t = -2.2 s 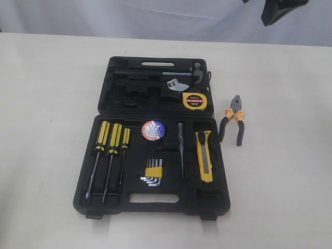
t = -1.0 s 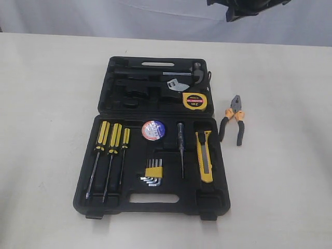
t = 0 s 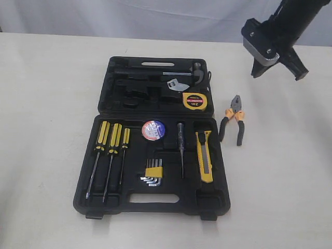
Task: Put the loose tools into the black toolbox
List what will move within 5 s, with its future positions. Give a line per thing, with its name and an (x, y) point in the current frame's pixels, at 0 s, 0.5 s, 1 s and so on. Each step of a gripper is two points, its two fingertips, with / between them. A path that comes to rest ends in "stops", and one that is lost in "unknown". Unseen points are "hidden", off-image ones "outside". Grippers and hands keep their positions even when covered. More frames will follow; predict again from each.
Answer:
orange and black pliers: (232, 120) (232, 120) (232, 120) (233, 120) (233, 121) (234, 121) (237, 121) (244, 114) (237, 102) (168, 69) (138, 64)
robot's right gripper: (254, 75)/(254, 75) (251, 93)/(231, 76) (254, 104)/(233, 90) (246, 111)/(225, 98) (254, 115)/(232, 103) (261, 113)/(239, 102) (254, 114)/(233, 101) (254, 115)/(241, 108) (277, 86)/(267, 75) (206, 57)/(206, 42) (133, 84)/(137, 71)

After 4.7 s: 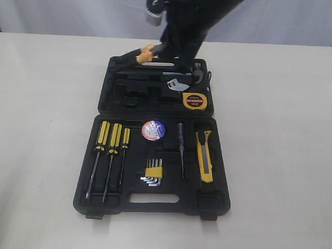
orange and black pliers: (140, 56) (137, 70) (134, 84) (135, 96) (143, 100) stops
robot's right gripper: (160, 58)/(162, 43) (140, 87)/(143, 74) (141, 89)/(145, 76) (151, 102)/(153, 89) (153, 111)/(156, 84) (147, 92)/(147, 92) (146, 101)/(146, 101) (145, 93)/(145, 93) (162, 64)/(162, 64) (165, 51)/(165, 51) (100, 63)/(100, 63)

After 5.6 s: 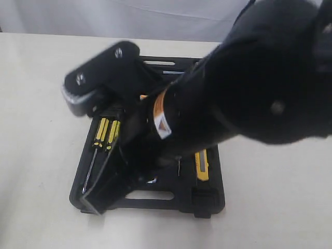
black toolbox: (149, 136) (149, 136) (149, 136) (149, 136) (149, 136) (149, 135) (156, 132) (160, 129) (163, 119) (162, 125) (163, 129)
robot's right gripper: (116, 156)/(116, 156) (135, 194)/(135, 194) (132, 223)/(147, 191) (135, 232)/(149, 185) (142, 212)/(147, 180) (143, 204)/(146, 177) (155, 157)/(156, 146) (159, 80)/(159, 69) (161, 74)/(161, 66) (169, 84)/(170, 74) (171, 89)/(176, 61)

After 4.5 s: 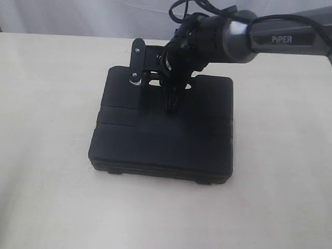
black toolbox: (162, 125) (163, 128) (157, 128) (149, 127) stops
robot's right gripper: (168, 84)/(169, 76) (171, 90)/(175, 61) (162, 73)/(176, 46) (163, 82)/(178, 57) (190, 44)/(203, 31) (217, 38)/(217, 38) (223, 48)/(223, 48) (297, 98)/(297, 98) outside outside outside

